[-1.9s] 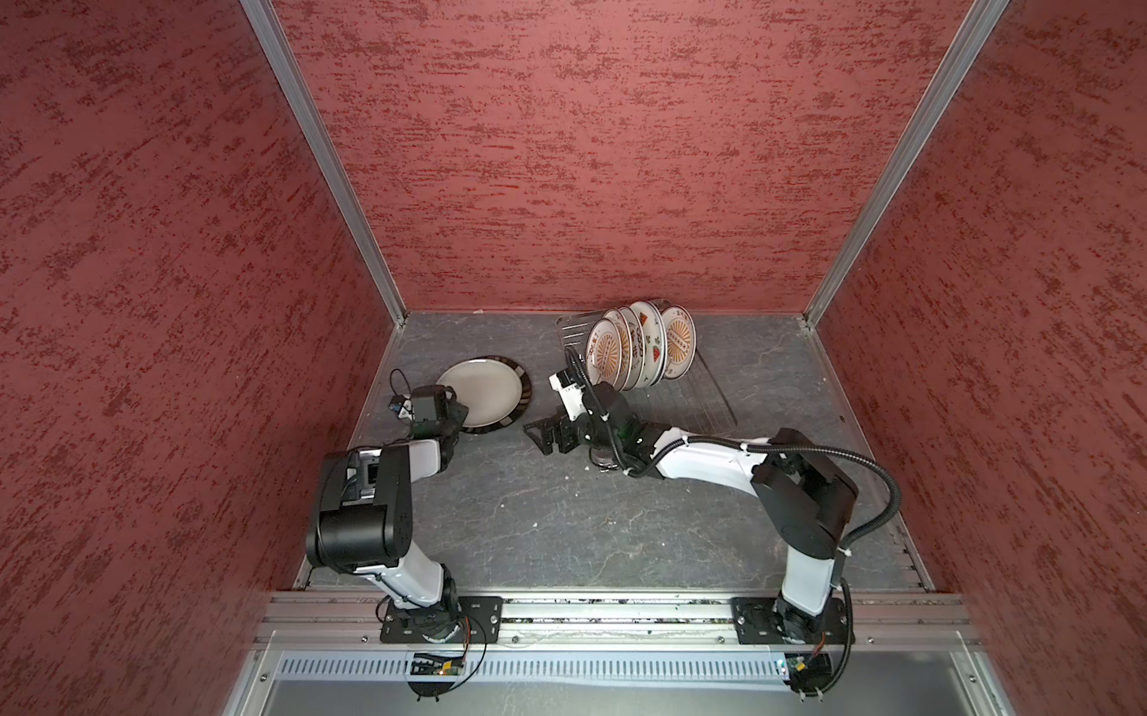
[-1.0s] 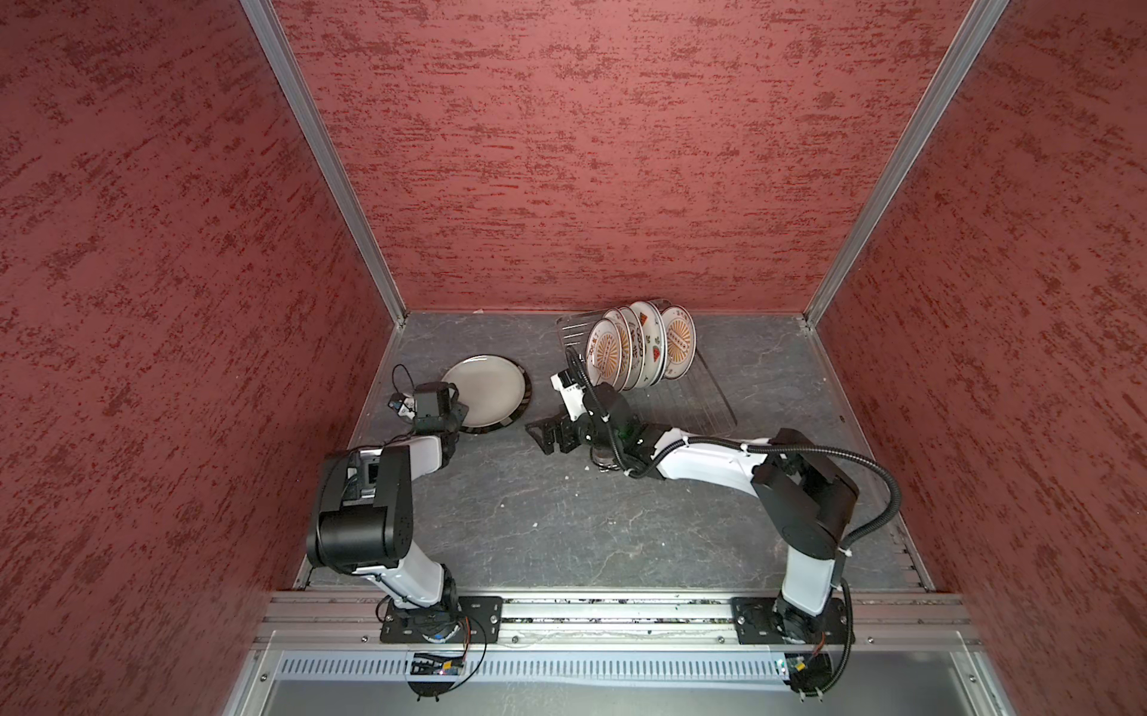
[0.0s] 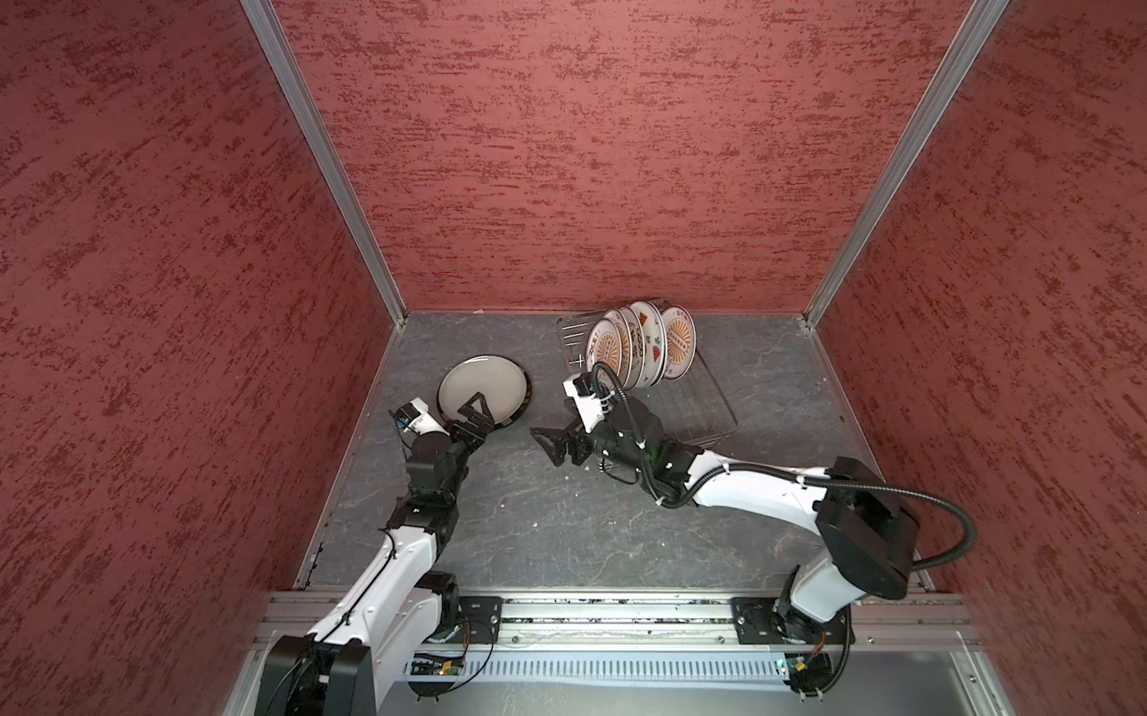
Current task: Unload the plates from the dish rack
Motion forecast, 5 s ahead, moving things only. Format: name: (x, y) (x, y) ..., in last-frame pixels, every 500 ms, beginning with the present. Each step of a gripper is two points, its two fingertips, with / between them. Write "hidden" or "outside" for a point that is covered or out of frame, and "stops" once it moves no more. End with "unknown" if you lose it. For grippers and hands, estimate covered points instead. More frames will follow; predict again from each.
robot's left gripper: (455, 420)/(481, 395) (508, 432)/(533, 431) (534, 443)/(558, 450) (540, 444)/(565, 455) (538, 444)/(565, 455) stops
robot's right gripper: (533, 428)/(565, 402) (609, 372)/(646, 363) (648, 342)/(681, 341) (648, 338)/(670, 338) (655, 336)/(670, 336) (659, 338)/(672, 338) (656, 337)/(666, 336) (652, 341)/(662, 341) (647, 342)/(655, 342) stops

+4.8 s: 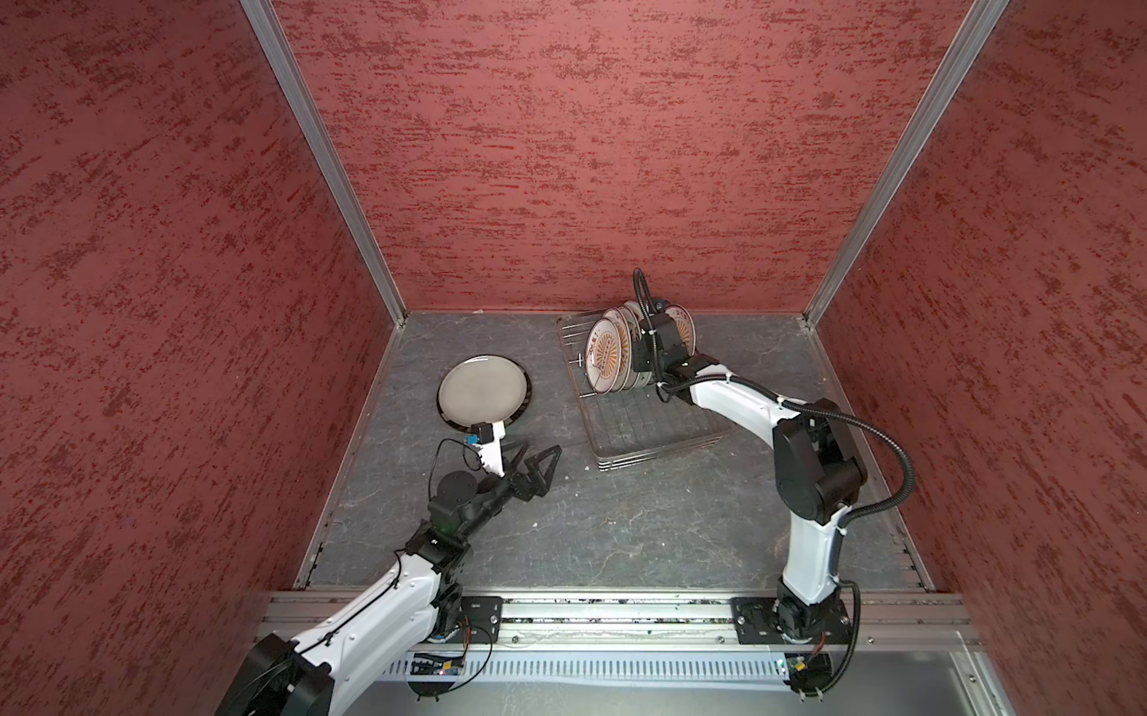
white watermelon-pattern plate: (647, 342) (649, 339) (656, 338) (684, 344) (700, 372) (670, 406) (633, 428) (613, 437) (605, 439) (600, 438) (592, 436)
robot's left gripper: (529, 441)/(559, 449) (529, 441)/(559, 449) (529, 441)/(559, 449) (529, 442)/(559, 449) (532, 444)/(560, 452) (542, 446)/(562, 468) (559, 454)/(576, 474) (570, 446)/(583, 460) (577, 453)/(582, 457) stops
robot's right gripper: (646, 343)/(652, 343) (650, 341)/(656, 340) (666, 339)/(672, 338) (696, 344)/(703, 344) (726, 379)/(733, 380) (694, 412)/(699, 411) (656, 431)/(658, 429) (640, 438)/(641, 435) (634, 437)/(635, 435) (629, 433)/(629, 431) (625, 431)/(629, 423)

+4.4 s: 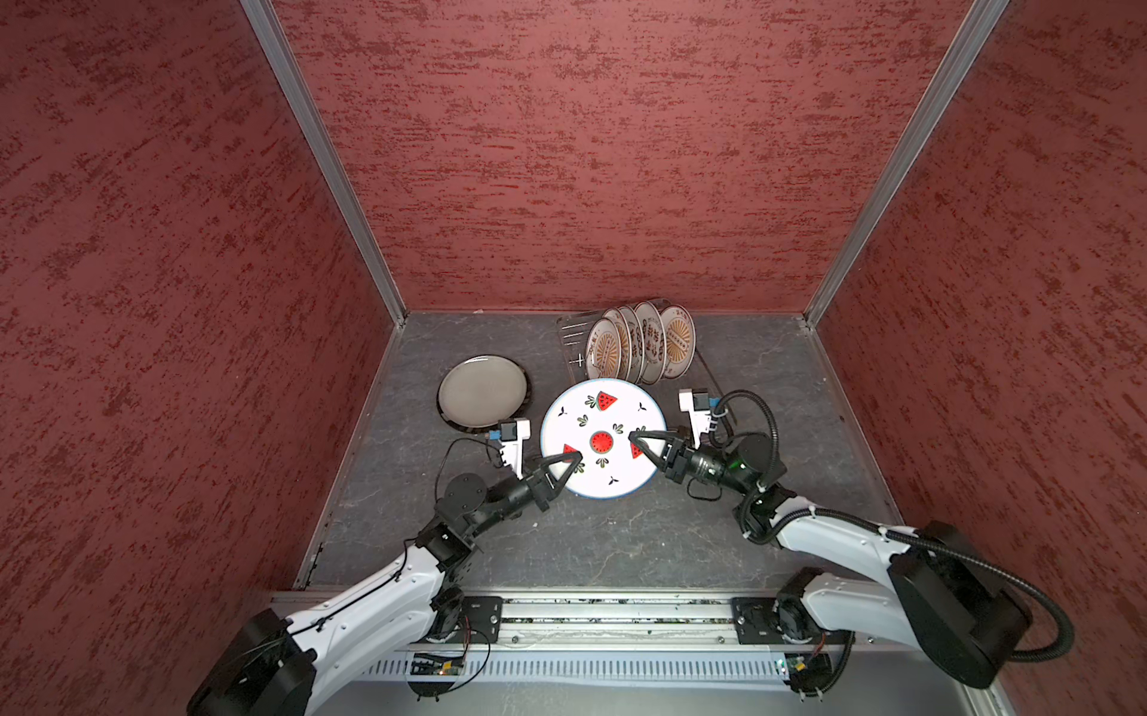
white watermelon-pattern plate: (602, 439) (594, 437) (587, 435) (571, 429) (518, 410) (480, 407) (467, 407) (467, 398) stops
robot's left gripper: (579, 454)/(581, 456) (580, 457)/(582, 458) (577, 461)/(580, 463) (549, 448)/(551, 448) (505, 434)/(507, 432) (470, 431)/(471, 428) (460, 433)/(461, 429) (464, 420)/(465, 416) stops
robot's right gripper: (629, 434)/(631, 432) (626, 432)/(629, 426) (624, 433)/(631, 416) (628, 425)/(637, 409) (592, 426)/(611, 405) (543, 429)/(572, 406) (526, 426)/(555, 404) stops

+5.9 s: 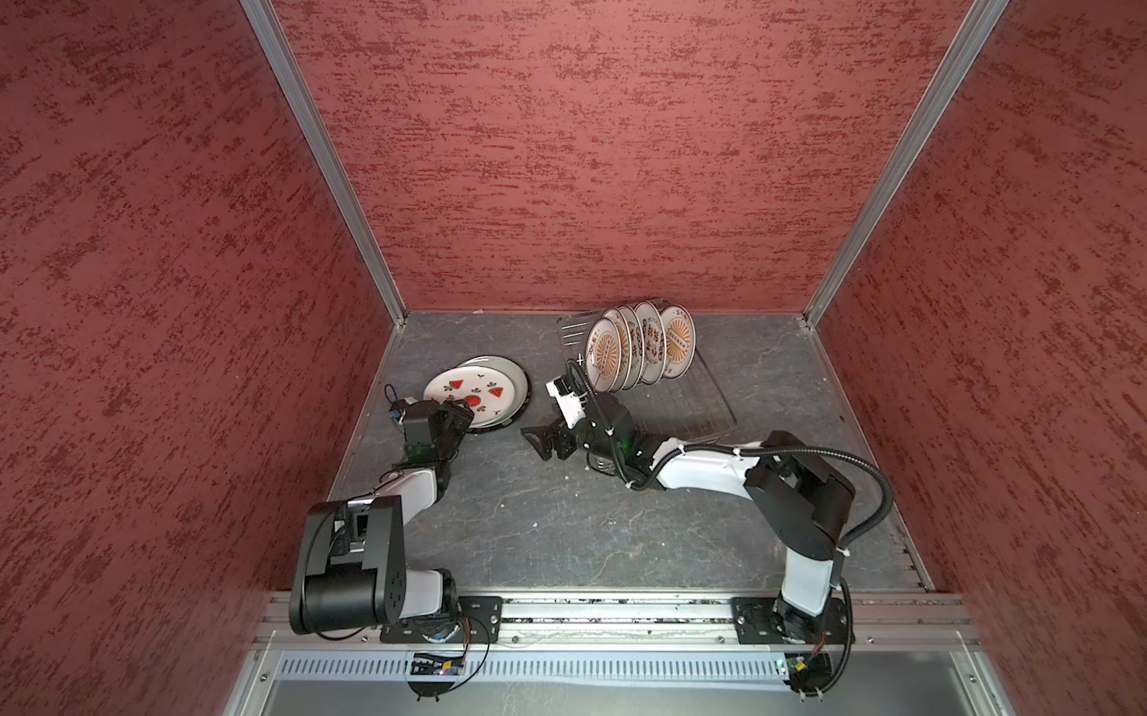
robot's left gripper: (453, 421)/(464, 401) (458, 424)/(471, 403) (462, 424)/(475, 405) (455, 420)/(472, 394) (454, 423)/(479, 399) (514, 435)/(542, 433) (539, 441)/(566, 453) (537, 442)/(562, 462) (548, 451)/(574, 469) stops
robot's right gripper: (522, 430)/(553, 408) (522, 429)/(552, 407) (521, 430)/(551, 408) (521, 430)/(551, 408) (516, 429)/(549, 405) (567, 411)/(606, 391) (638, 372)/(680, 366) (640, 353)/(673, 350) (638, 344)/(651, 343) stops

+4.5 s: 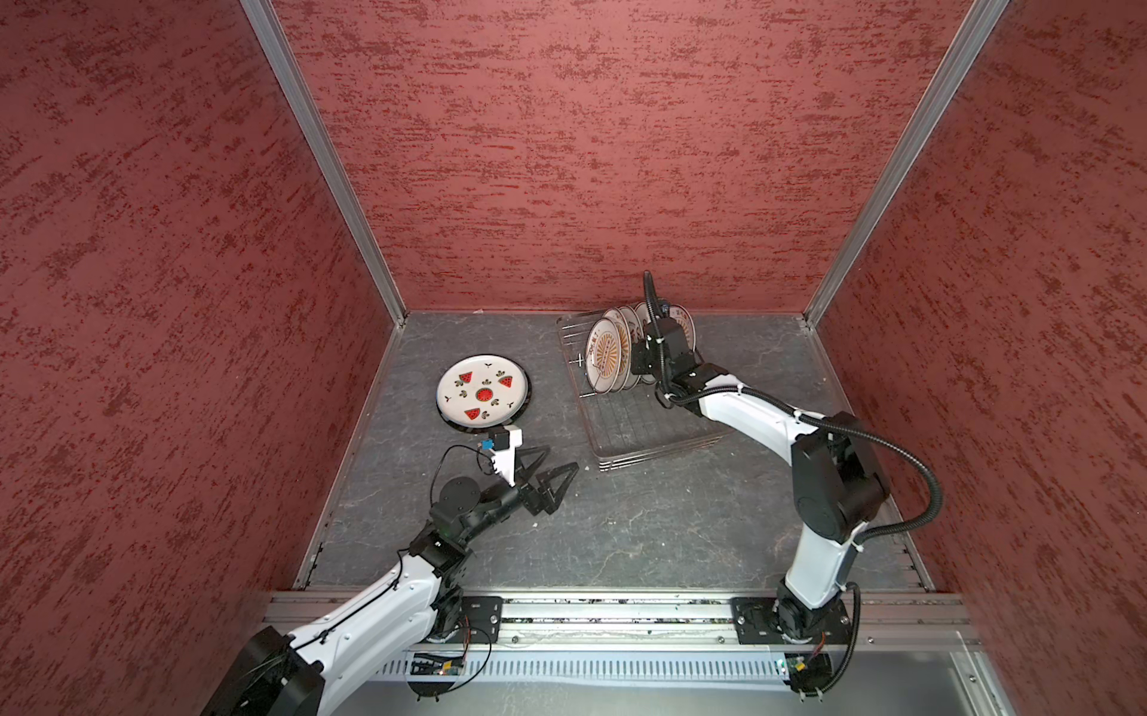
white plate with red characters: (627, 347) (627, 347) (627, 346) (630, 342) (646, 333) (658, 340) (643, 376) (623, 429) (615, 446) (610, 453) (606, 453)
robot's right gripper: (641, 343)/(650, 343) (642, 343)/(647, 343) (641, 343)/(645, 343) (647, 335)/(651, 334) (668, 330)/(672, 330) (692, 343)/(696, 343) (679, 379)/(682, 379) (648, 430)/(650, 428) (649, 444)/(650, 441) (643, 447)/(644, 445) (638, 445)/(640, 443)

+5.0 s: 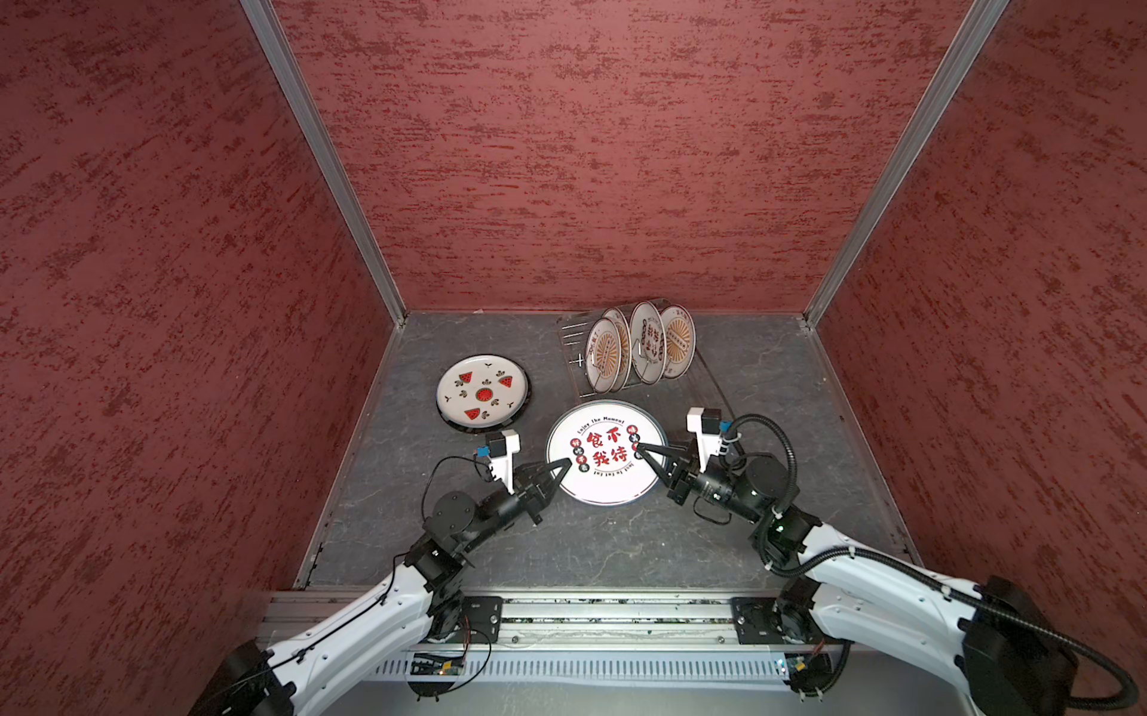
white plate with red characters: (606, 453) (608, 458) (597, 444) (556, 424) (531, 432) (530, 457) (533, 466) stops
robot's left gripper: (569, 461)/(570, 462) (570, 464)/(571, 465) (560, 455)/(562, 456) (522, 442)/(523, 441) (507, 458)/(507, 456) (505, 483)/(506, 481) (513, 492)/(514, 489) (513, 494)/(518, 484) (505, 498)/(518, 475) (486, 495)/(507, 460) (495, 457)/(522, 448)
robot's right gripper: (638, 445)/(640, 443) (630, 447)/(644, 428) (635, 442)/(656, 419) (630, 446)/(653, 422) (614, 450)/(639, 426) (594, 456)/(620, 429) (588, 459)/(615, 431) (583, 455)/(611, 428) (581, 457)/(609, 429) (583, 456)/(611, 429) (613, 429)/(644, 410)

